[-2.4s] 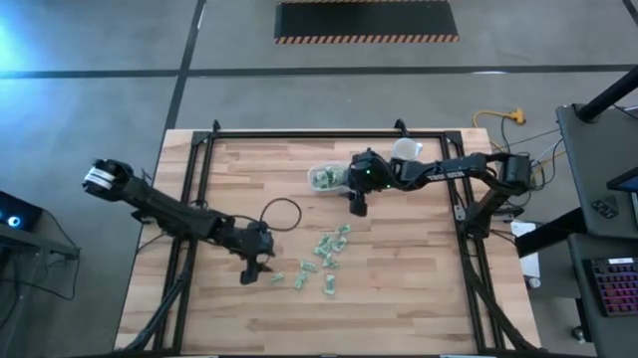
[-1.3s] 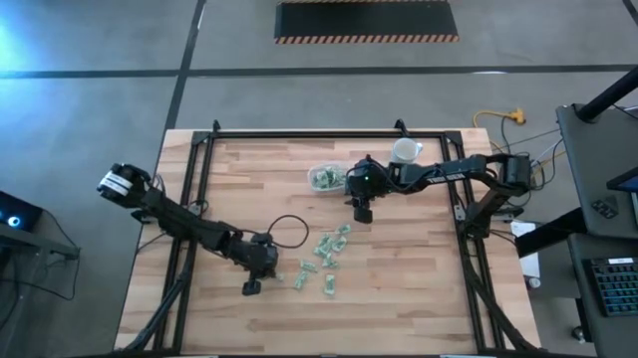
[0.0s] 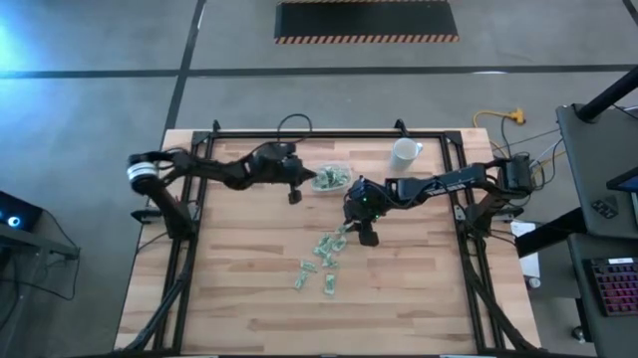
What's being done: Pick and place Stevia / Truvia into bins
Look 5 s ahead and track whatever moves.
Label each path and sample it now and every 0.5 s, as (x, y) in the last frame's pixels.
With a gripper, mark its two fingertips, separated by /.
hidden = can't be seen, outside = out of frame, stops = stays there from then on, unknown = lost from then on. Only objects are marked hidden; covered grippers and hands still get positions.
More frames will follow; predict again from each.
green sweetener packet: (343, 229) (343, 229) (343, 229) (344, 229) (345, 228) (347, 228) (344, 220) (341, 208) (340, 176) stops
robot's left gripper: (315, 174)/(315, 174) (323, 171)/(324, 171) (318, 167)/(319, 178) (306, 178)/(307, 193) (291, 201)/(289, 217) stops
robot's right gripper: (346, 231)/(345, 226) (350, 232)/(349, 227) (345, 231)/(344, 226) (345, 232)/(344, 226) (346, 229)/(346, 224) (348, 228)/(348, 226) (348, 225)/(348, 225) (341, 198)/(341, 198) (344, 167)/(344, 167) (340, 170)/(340, 170) (338, 171)/(338, 171)

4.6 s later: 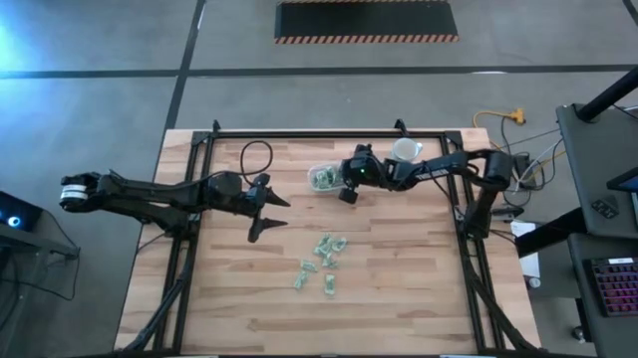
green sweetener packet: (309, 266) (309, 266) (309, 266) (309, 266) (309, 266) (309, 266) (309, 266) (308, 266) (310, 249) (316, 208) (318, 174)
robot's left gripper: (289, 205)/(288, 221) (289, 205)/(287, 221) (289, 207)/(287, 222) (297, 231)/(293, 246) (307, 249)/(302, 264) (310, 254)/(307, 267) (306, 258)/(303, 266) (305, 258)/(304, 263) (307, 252)/(307, 252) (312, 203)/(312, 203) (312, 170)/(312, 170)
robot's right gripper: (339, 172)/(339, 171) (340, 172)/(340, 172) (340, 171)/(342, 165) (347, 206)/(346, 199) (352, 224)/(350, 218) (358, 230)/(357, 224) stops

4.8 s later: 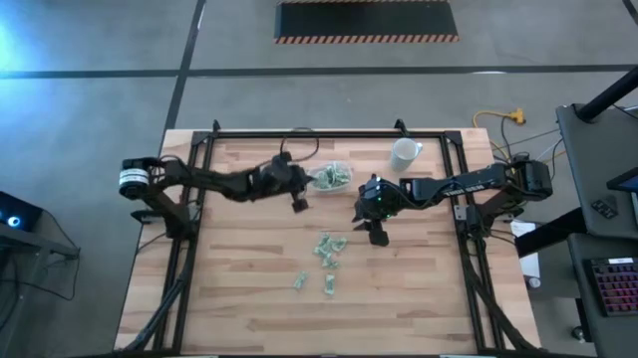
green sweetener packet: (339, 244) (339, 244) (339, 244) (339, 244) (339, 244) (339, 244) (339, 244) (339, 238) (341, 177) (338, 165) (339, 172)
robot's left gripper: (312, 178)/(312, 178) (311, 167)/(311, 167) (314, 171)/(314, 171) (313, 170)/(313, 170) (311, 164)/(315, 174) (310, 190)/(311, 202) (305, 197)/(307, 209) stops
robot's right gripper: (354, 229)/(353, 223) (353, 229)/(352, 222) (351, 228)/(350, 222) (352, 229)/(350, 223) (352, 230)/(351, 223) (343, 242)/(341, 236) (342, 245)/(340, 239) (343, 235)/(343, 235) (344, 176)/(344, 176) (343, 166)/(343, 166) (344, 172)/(344, 172)

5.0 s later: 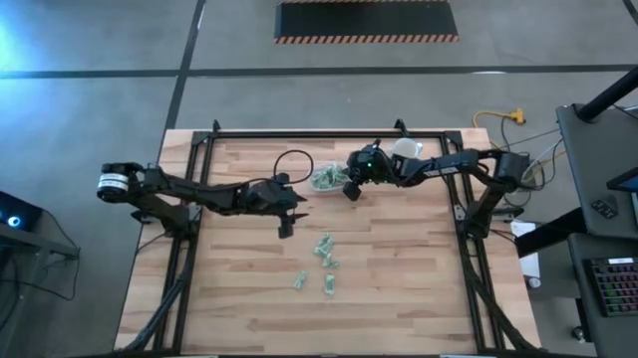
green sweetener packet: (324, 240) (324, 240) (324, 240) (324, 240) (324, 240) (326, 241) (327, 241) (327, 238) (327, 236) (326, 222) (324, 201)
robot's left gripper: (307, 201)/(308, 212) (306, 201)/(308, 213) (307, 203)/(308, 215) (320, 232)/(318, 244) (322, 234)/(321, 245) (322, 240)/(322, 244) (322, 235)/(322, 235) (322, 232)/(321, 236) (323, 229)/(323, 242) (324, 232)/(324, 237) (324, 226)/(324, 226)
robot's right gripper: (344, 172)/(344, 172) (344, 171)/(344, 171) (341, 176)/(343, 169) (350, 206)/(350, 199) (356, 216)/(356, 210) stops

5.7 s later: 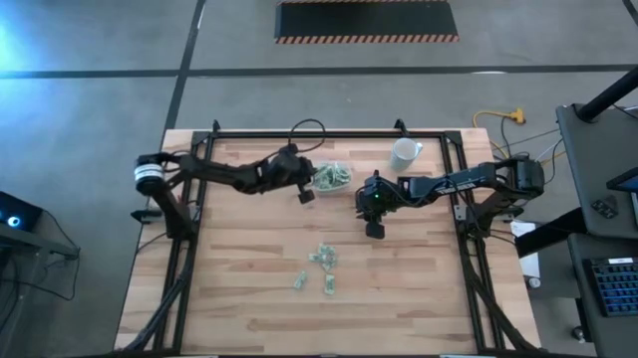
green sweetener packet: (326, 250) (326, 250) (326, 250) (326, 250) (326, 250) (325, 250) (325, 246) (326, 226) (327, 207) (325, 177) (325, 173)
robot's left gripper: (316, 170)/(316, 170) (316, 173)/(316, 173) (315, 166)/(318, 173) (310, 177)/(313, 190) (301, 216)/(303, 228) (297, 222)/(299, 235) stops
robot's right gripper: (357, 217)/(357, 214) (357, 217)/(357, 214) (357, 218)/(357, 214) (355, 226)/(354, 222) (342, 248)/(339, 243) (329, 252)/(326, 245) (328, 255)/(325, 247) (330, 246)/(329, 244) (328, 216)/(327, 215) (325, 177)/(325, 175) (325, 180)/(326, 174)

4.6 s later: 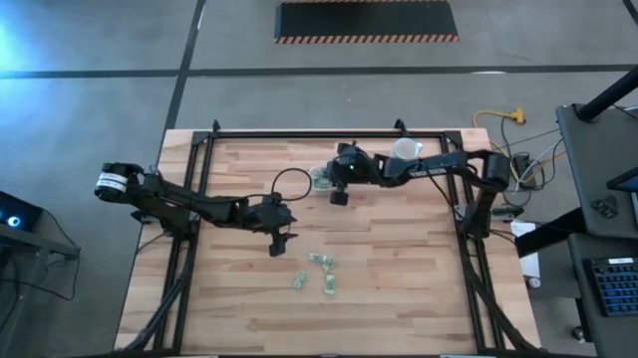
green sweetener packet: (318, 258) (318, 258) (318, 258) (319, 258) (320, 258) (325, 240) (329, 197) (330, 177) stops
robot's left gripper: (297, 221)/(298, 234) (297, 221)/(298, 234) (310, 236)/(309, 249) (319, 248)/(316, 261) (317, 253)/(316, 261) (319, 253)/(319, 253) (330, 187)/(330, 187) (326, 175)/(326, 175) (324, 172)/(326, 180) (310, 198)/(311, 210) (297, 236)/(295, 249)
robot's right gripper: (324, 176)/(324, 174) (325, 180)/(326, 172) (346, 206)/(346, 199) (364, 234)/(363, 227) (370, 230)/(369, 224) (371, 231)/(370, 224) (370, 230)/(370, 224) (371, 229)/(370, 224) (370, 229)/(370, 224) (359, 240)/(357, 234) (337, 261)/(334, 256)

